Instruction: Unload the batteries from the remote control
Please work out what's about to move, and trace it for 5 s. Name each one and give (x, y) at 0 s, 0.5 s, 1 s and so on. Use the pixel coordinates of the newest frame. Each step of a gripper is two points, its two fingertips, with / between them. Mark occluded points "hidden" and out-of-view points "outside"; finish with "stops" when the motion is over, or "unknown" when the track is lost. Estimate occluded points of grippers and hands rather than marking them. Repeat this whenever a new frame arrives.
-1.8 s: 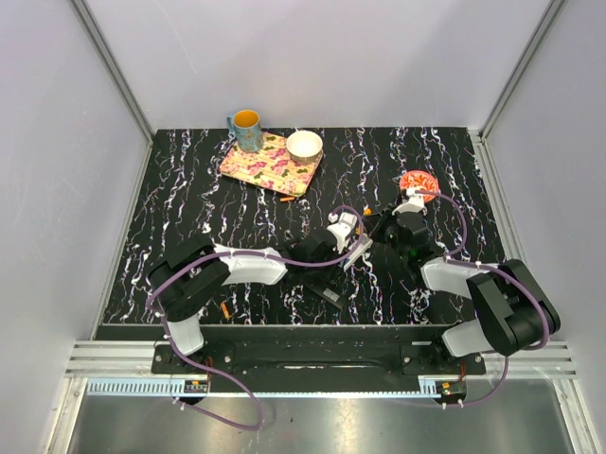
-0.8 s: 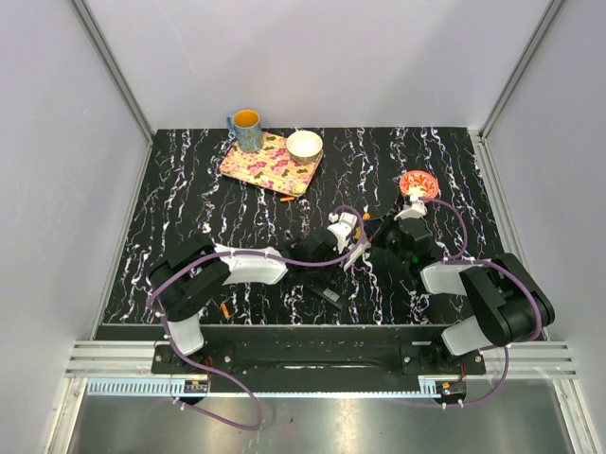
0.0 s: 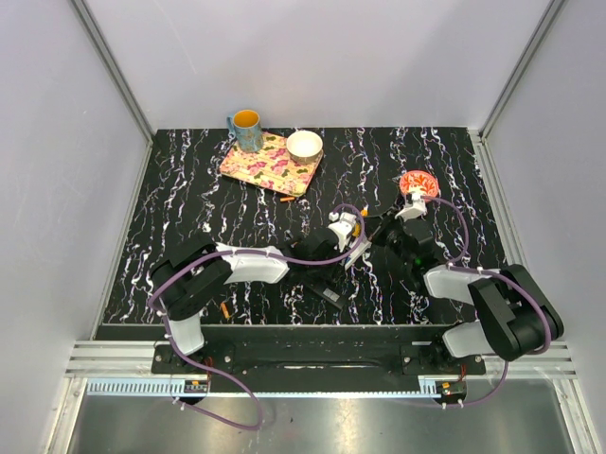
orange-handled screwdriver: (359, 226) (361, 229) (361, 230) (359, 230) (360, 233) (361, 237) (362, 232) (361, 221) (364, 223) (368, 228) (370, 240)
blue battery: hidden (349, 259) hidden hidden hidden hidden (320, 277) (320, 277) hidden (320, 277) (320, 277)
robot's left gripper: (333, 264)/(342, 270) (333, 264)/(342, 271) (333, 264)/(342, 270) (333, 264)/(342, 270) (333, 265)/(342, 271) (335, 262)/(344, 268) (325, 260)/(345, 272) (327, 260)/(347, 271) (349, 276)/(364, 289) (338, 264)/(350, 269) (348, 267)/(353, 269)
robot's right gripper: (360, 220)/(360, 220) (366, 219)/(366, 219) (363, 223)/(363, 223) (362, 223)/(362, 223) (359, 220)/(359, 220) (341, 235)/(341, 235) (347, 220)/(347, 220) (365, 211)/(365, 211) (368, 214)/(368, 214) (370, 219)/(370, 219) (372, 235)/(372, 235)

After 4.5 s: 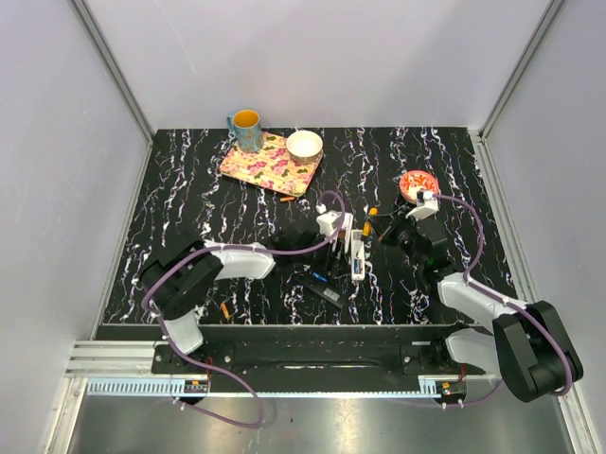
orange-handled screwdriver: (367, 227) (370, 239) (376, 240) (377, 241) (374, 243) (373, 240) (373, 240) (371, 238) (370, 238) (365, 235) (367, 224)
robot's left gripper: (338, 264)/(350, 271) (348, 266)/(353, 268) (356, 270)/(361, 271) (351, 265)/(357, 265) (351, 262)/(356, 262) (352, 263)/(356, 262) (353, 263)/(356, 262) (354, 264)/(357, 263) (356, 266)/(358, 265) (353, 266)/(357, 265) (348, 243)/(360, 246)
robot's right gripper: (370, 218)/(370, 218) (372, 234)/(372, 234) (383, 230)/(383, 230) (382, 232)/(382, 232) (379, 233)/(379, 233) (377, 231)/(377, 231) (377, 229)/(377, 229) (374, 229)/(374, 229) (372, 231)/(372, 231) (365, 233)/(365, 233) (371, 214)/(371, 214)

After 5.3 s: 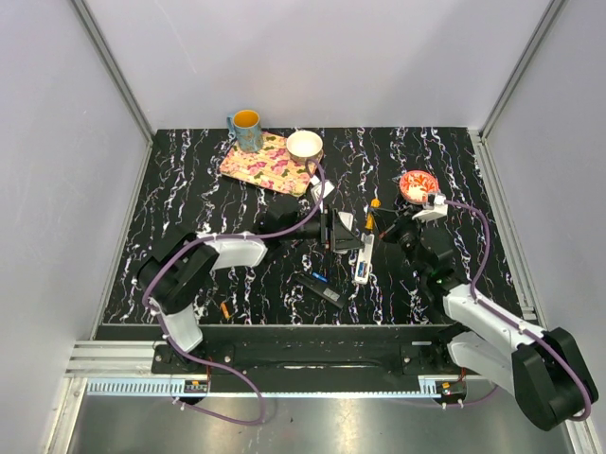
white remote control: (364, 258) (364, 258) (364, 258) (364, 258) (364, 258) (364, 258) (364, 258) (366, 259) hidden hidden (378, 272)
orange-handled screwdriver: (369, 220) (368, 221) (352, 221) (339, 222) (335, 224) (335, 224) (335, 223) (358, 214) (379, 209) (379, 215) (373, 223)
blue battery: (360, 270) (360, 270) (360, 270) (360, 270) (360, 270) (360, 270) (360, 270) hidden hidden hidden (369, 259)
robot's left gripper: (356, 237)/(364, 242) (368, 235)/(368, 235) (351, 234)/(352, 235) (334, 235)/(335, 236) (334, 233)/(335, 234) (334, 233)/(335, 234) (333, 235)/(334, 236) (328, 235)/(347, 247) (346, 272)/(371, 288) (352, 272)/(363, 279) (338, 265)/(348, 274)
robot's right gripper: (373, 210)/(373, 210) (370, 209)/(370, 209) (359, 193)/(377, 195) (344, 196)/(350, 197) (343, 200)/(346, 201) (341, 205)/(343, 206) (340, 210)/(340, 210) (359, 200)/(359, 200) (389, 196)/(389, 196) (389, 202)/(389, 202) (383, 209)/(383, 209)

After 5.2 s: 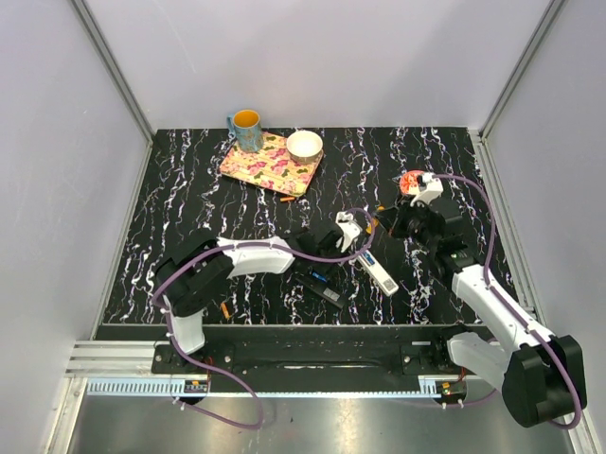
white remote control: (378, 272) (376, 274) (376, 275) (376, 274) (381, 271) (381, 271) (380, 272) (378, 272) (363, 271) (362, 265) (364, 262)
orange-handled screwdriver: (370, 227) (373, 229) (390, 223) (398, 217) (393, 218) (387, 222) (384, 227) (380, 231) (366, 238) (364, 240) (370, 239)
blue battery: (369, 259) (371, 260) hidden hidden hidden (366, 271) (366, 271) (363, 271) (349, 272) (347, 270) hidden
robot's left gripper: (323, 257)/(334, 269) (330, 259)/(343, 277) (365, 285)/(369, 293) (389, 282)/(394, 290) (365, 267)/(378, 290) (348, 258)/(359, 279) (350, 265)/(358, 279) (347, 268)/(353, 278) (330, 274)/(337, 282) (332, 271)/(341, 277) (333, 269)/(343, 275)
robot's right gripper: (377, 215)/(377, 215) (380, 217)/(380, 217) (398, 211)/(398, 211) (408, 205)/(408, 205) (404, 205)/(404, 205) (397, 208)/(397, 208) (392, 214)/(392, 214) (389, 219)/(389, 219) (374, 226)/(374, 226) (370, 225)/(370, 225) (376, 225)/(376, 225)

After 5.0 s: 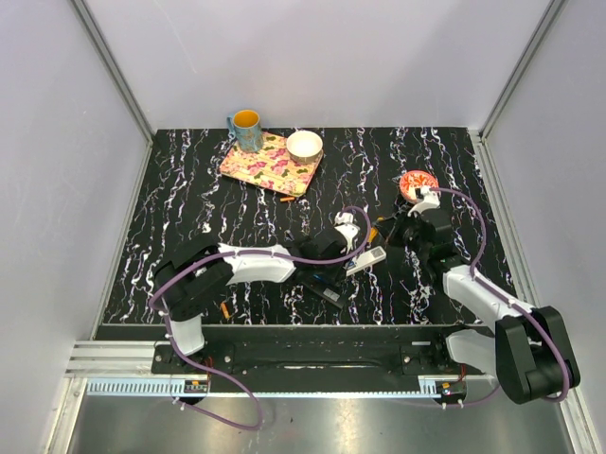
orange-handled screwdriver: (370, 238) (369, 240) (369, 237) (368, 240) (364, 239) (360, 237) (362, 236) (365, 234) (370, 239) (383, 251) (393, 263)
robot's left gripper: (333, 269)/(343, 275) (335, 268)/(345, 274) (335, 268)/(345, 274) (335, 268)/(345, 274) (335, 268)/(345, 274) (335, 268)/(345, 274) (332, 265)/(348, 276) (322, 259)/(345, 274) (299, 246)/(324, 257) (253, 228)/(283, 229) (239, 224)/(271, 223)
robot's right gripper: (376, 225)/(376, 225) (374, 230)/(374, 230) (375, 224)/(375, 224) (374, 228)/(374, 228) (370, 226)/(370, 226) (363, 225)/(363, 225) (363, 226)/(363, 226) (367, 221)/(367, 221) (370, 223)/(370, 223) (393, 233)/(393, 233) (388, 239)/(404, 250)

